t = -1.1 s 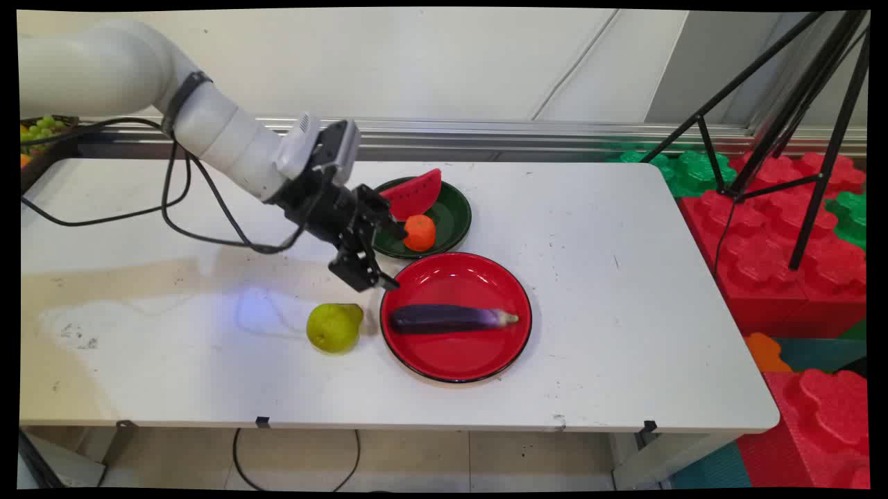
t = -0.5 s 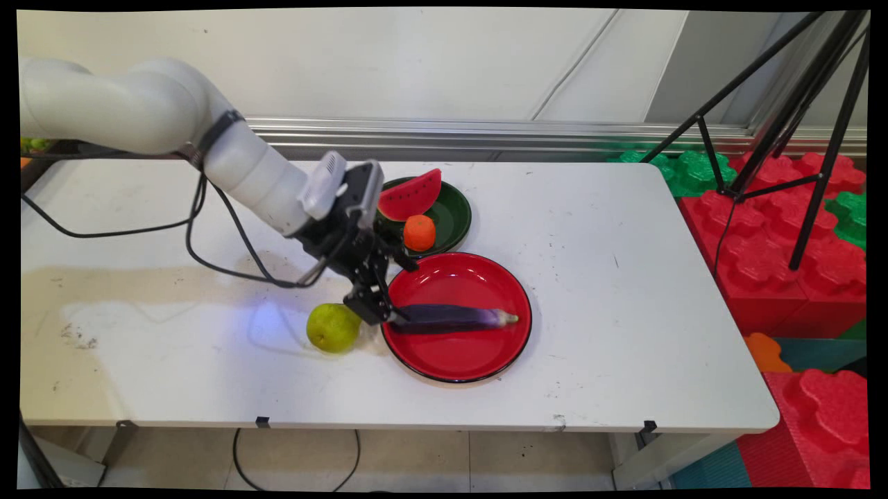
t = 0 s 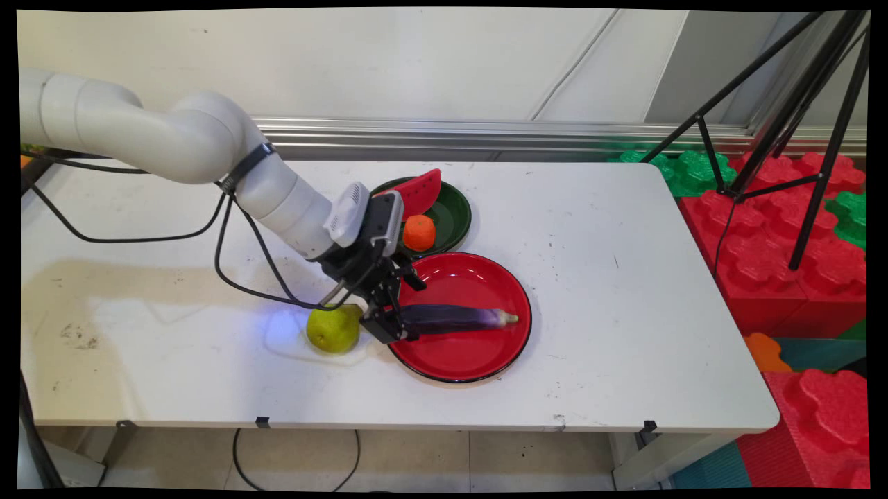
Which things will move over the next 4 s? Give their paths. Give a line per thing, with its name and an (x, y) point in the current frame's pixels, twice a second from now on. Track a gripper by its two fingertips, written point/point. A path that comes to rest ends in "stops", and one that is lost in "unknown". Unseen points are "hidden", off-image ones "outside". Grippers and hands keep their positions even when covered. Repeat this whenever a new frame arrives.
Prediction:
purple eggplant: (451, 319) (451, 319) (453, 320) (452, 308) (437, 285) (399, 261) (349, 253) (316, 264) (305, 282)
black robot gripper: (418, 338)/(425, 287) (423, 334)/(430, 300) (427, 327)/(432, 306) (424, 316)/(430, 293) (403, 294)/(410, 270) (361, 270)/(370, 247) (314, 262)/(325, 238) (283, 273)/(294, 250) (277, 291)/(288, 269)

